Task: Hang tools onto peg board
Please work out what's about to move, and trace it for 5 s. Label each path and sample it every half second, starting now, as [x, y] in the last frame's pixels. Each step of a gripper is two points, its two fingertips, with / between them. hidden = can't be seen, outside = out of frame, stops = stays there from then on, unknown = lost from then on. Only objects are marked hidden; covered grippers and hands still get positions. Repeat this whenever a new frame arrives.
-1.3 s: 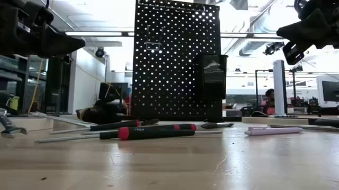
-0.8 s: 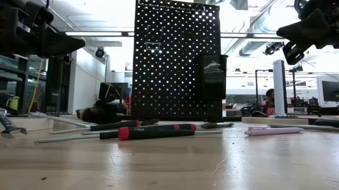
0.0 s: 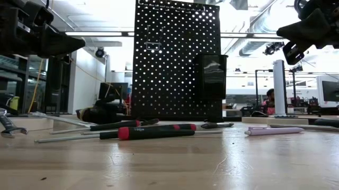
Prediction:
small silver wrench: [64, 119] [64, 119] [64, 119] [64, 119] [64, 119] [64, 119] [64, 119] [64, 119] [64, 119] [70, 105] [78, 82]
robot's left gripper: [85, 34]/[85, 34] [85, 34]/[85, 34] [85, 34]/[85, 34] [85, 5]/[85, 5] outside outside [79, 57]/[79, 57] [64, 90]/[67, 84] [62, 112]/[67, 111] [64, 117]/[65, 117] [102, 44]/[102, 42]
robot's right gripper: [278, 33]/[278, 33] [278, 33]/[278, 33] [278, 33]/[278, 33] [278, 33]/[278, 33] [278, 34]/[278, 34] [278, 35]/[278, 35] [277, 33]/[277, 33] [263, 27]/[263, 27] [263, 29]/[263, 29] [263, 29]/[263, 29] [263, 25]/[263, 25]

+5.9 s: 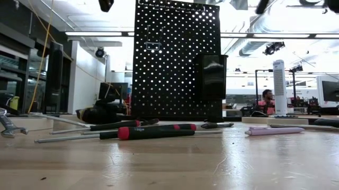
small silver wrench: hidden hidden [158, 3] [160, 8] [161, 13] [163, 22] [164, 33] stops
robot's left gripper: outside outside outside [166, 6]/[167, 5] [166, 12]/[167, 12] [164, 16]/[166, 14] outside outside [150, 14]/[150, 13] [148, 22]/[148, 22] [147, 23]/[147, 23]
robot's right gripper: outside outside outside outside outside outside outside [194, 15]/[194, 15] [186, 32]/[186, 32] [175, 34]/[175, 34] [176, 41]/[176, 41]

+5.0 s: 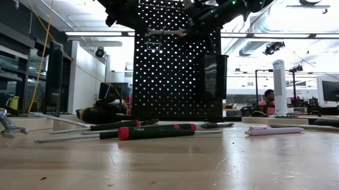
small silver wrench: [166, 32] [167, 32] [167, 30] [165, 26] [164, 24] [159, 34] [162, 46] [152, 47] [138, 47] [149, 56] [160, 52]
robot's left gripper: [147, 23]/[147, 23] [146, 27]/[146, 27] [146, 27]/[146, 27] [148, 24]/[148, 24] [148, 24]/[148, 24] [148, 24]/[148, 24] [148, 24]/[148, 24] [120, 16]/[120, 16] [65, 47]/[65, 46] [70, 100]/[62, 98] [71, 106]/[69, 106]
robot's right gripper: [176, 41]/[176, 41] [175, 42]/[175, 42] [175, 35]/[175, 35] [174, 31]/[174, 31] [173, 26]/[173, 26] [174, 17]/[174, 17] [174, 13]/[174, 13] [176, 11]/[176, 11] outside outside outside

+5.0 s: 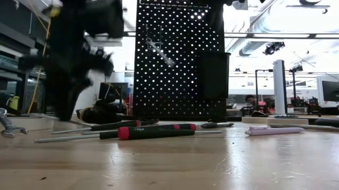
small silver wrench: [160, 52] [137, 52] [141, 54] [145, 56] [138, 54] [145, 56] [144, 56] [138, 54] [140, 55] [145, 56] [147, 57]
larger silver wrench: [63, 120] [64, 121] [64, 121] [68, 108] [76, 74] [140, 0] [158, 9] [159, 12] [159, 14] [161, 23] [162, 32]
red and black screwdriver: [101, 127] [114, 128] [122, 130] stops
robot's left gripper: [71, 106]/[69, 106] [88, 61]/[88, 61] [77, 104]/[70, 102] [59, 121]/[58, 121] [84, 68]/[83, 67] outside [168, 5]/[169, 4] outside [164, 12]/[165, 11] [161, 15]/[165, 13] [159, 6]/[163, 2]

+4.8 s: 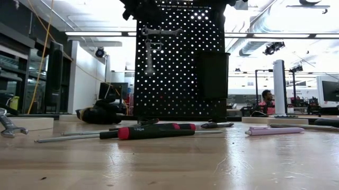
larger silver wrench: [162, 32] [162, 32] [162, 32] [164, 32] [165, 32] [165, 30] [164, 29] [164, 28] [163, 24] [163, 20] [163, 20]
robot's left gripper: [161, 15]/[165, 12] [143, 1]/outside [145, 21]/[145, 21] [143, 27]/[143, 27] [141, 31]/[141, 31] [140, 33]/[140, 33] [141, 34]/[141, 34] [147, 31]/[147, 31] stops
robot's right gripper: [195, 2]/[195, 2] [184, 5]/[184, 5] [180, 25]/[180, 25] [181, 28]/[181, 28] [183, 35]/[183, 35] [183, 34]/[183, 34] [183, 31]/[183, 31] [183, 31]/[183, 31] [182, 29]/[182, 29] [179, 17]/[179, 17] [180, 13]/[180, 13]

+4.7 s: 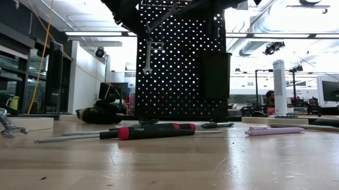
larger silver wrench: [163, 19] [163, 20] [164, 22] [164, 23] [164, 23] [164, 23] [162, 20] [159, 18] [159, 18] [159, 18] [159, 25]
black pegboard: [181, 59] [181, 59] [181, 59] [181, 59] [182, 59] [182, 59] [187, 58] [191, 56] stops
robot's right gripper: [179, 16]/[179, 16] [180, 12]/[180, 12] [181, 5]/[181, 5] outside [180, 18]/[180, 18] [180, 14]/[180, 14] [176, 7]/[176, 8] [175, 5]/[175, 5] stops

